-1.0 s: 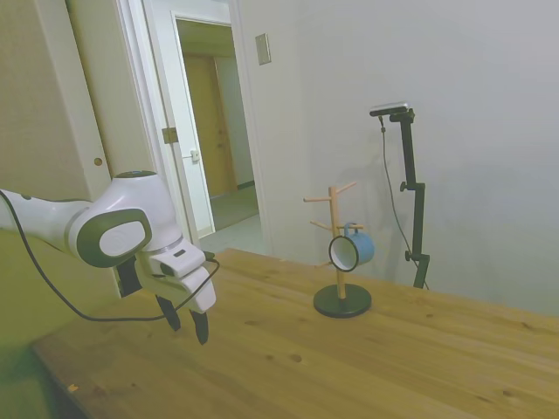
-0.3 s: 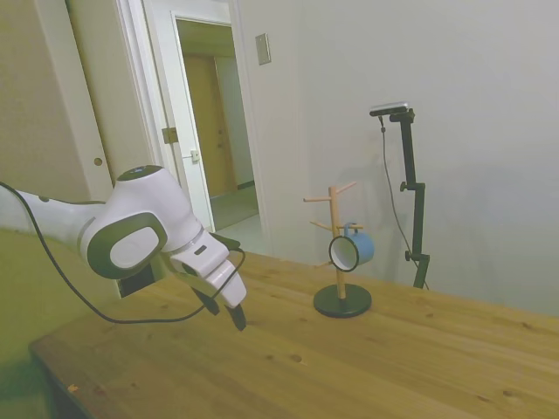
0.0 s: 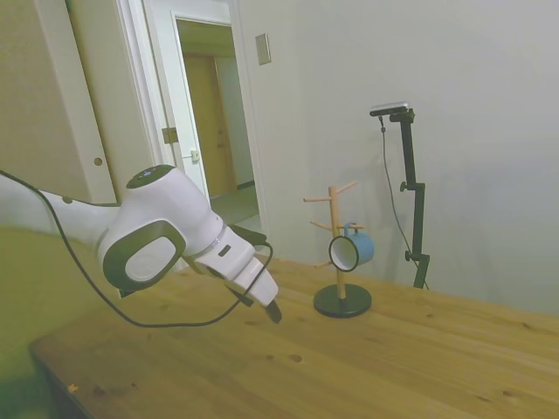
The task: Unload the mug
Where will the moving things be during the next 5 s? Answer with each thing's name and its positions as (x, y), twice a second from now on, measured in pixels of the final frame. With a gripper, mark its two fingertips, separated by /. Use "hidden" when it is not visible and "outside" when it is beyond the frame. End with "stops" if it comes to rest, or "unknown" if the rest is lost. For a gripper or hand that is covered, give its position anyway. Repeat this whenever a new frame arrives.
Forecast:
blue enamel mug: (352, 250) (352, 250) (352, 250) (351, 250) (347, 250) (355, 251) (352, 249) (345, 245) (341, 242) (355, 247) (285, 275)
gripper: (278, 317)/(253, 302) (320, 280)/(293, 269) (357, 267)/(330, 257) (377, 259)/(349, 252) (384, 254)/(357, 250) (391, 256)/(367, 252) (374, 248)/(361, 247) (351, 240)/(350, 240) (358, 243)/(358, 243) (369, 250)/(369, 250) (308, 275)/(308, 275)

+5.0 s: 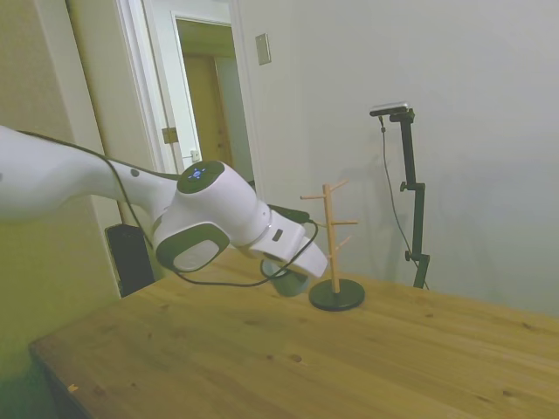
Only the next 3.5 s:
blue enamel mug: (285, 275) (237, 317) (244, 324) (250, 331) stops
gripper: (308, 275)/(308, 275) (256, 317)/(256, 317) (262, 328)/(262, 328) (265, 336)/(265, 336) (267, 337)/(267, 337) (270, 334)/(266, 332) (262, 313)/(254, 311) (226, 312)/(198, 305)

